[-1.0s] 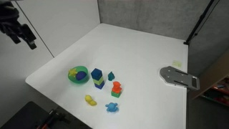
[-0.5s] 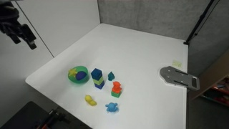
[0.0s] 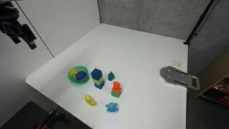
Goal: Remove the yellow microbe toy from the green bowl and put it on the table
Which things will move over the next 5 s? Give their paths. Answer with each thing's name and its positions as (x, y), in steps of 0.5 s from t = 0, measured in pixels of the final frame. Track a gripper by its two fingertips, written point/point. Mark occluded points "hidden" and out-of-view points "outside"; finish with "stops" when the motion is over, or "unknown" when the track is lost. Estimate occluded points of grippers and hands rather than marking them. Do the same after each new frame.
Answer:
yellow spiky microbe toy: (73, 72) (73, 72) (73, 72) (73, 72) (73, 72) (73, 72) (73, 72) (73, 72) (73, 71) (72, 68) (74, 63)
gripper: (34, 49)/(19, 44) (37, 48)/(22, 43) (48, 46)/(35, 42) (59, 54)/(49, 50) (66, 61)/(57, 58) (70, 67)/(62, 64) (75, 69)/(67, 66) (74, 70)/(69, 68) (74, 69)/(73, 69) (74, 67)/(73, 67) (73, 60)/(72, 60)

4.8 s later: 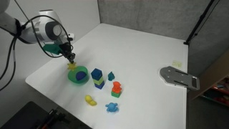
yellow spiky microbe toy: (72, 66) (77, 59) (82, 52) (87, 56) (90, 63) (90, 68) stops
gripper: (73, 63)/(72, 63) (76, 55)/(75, 54) (83, 49)/(82, 48) (89, 52)/(88, 52) (91, 62)/(90, 61) (92, 64)/(90, 62) (92, 60)/(87, 57) (93, 56)/(87, 53) (93, 56)/(86, 52) (91, 56)/(83, 51) (87, 47)/(78, 42)

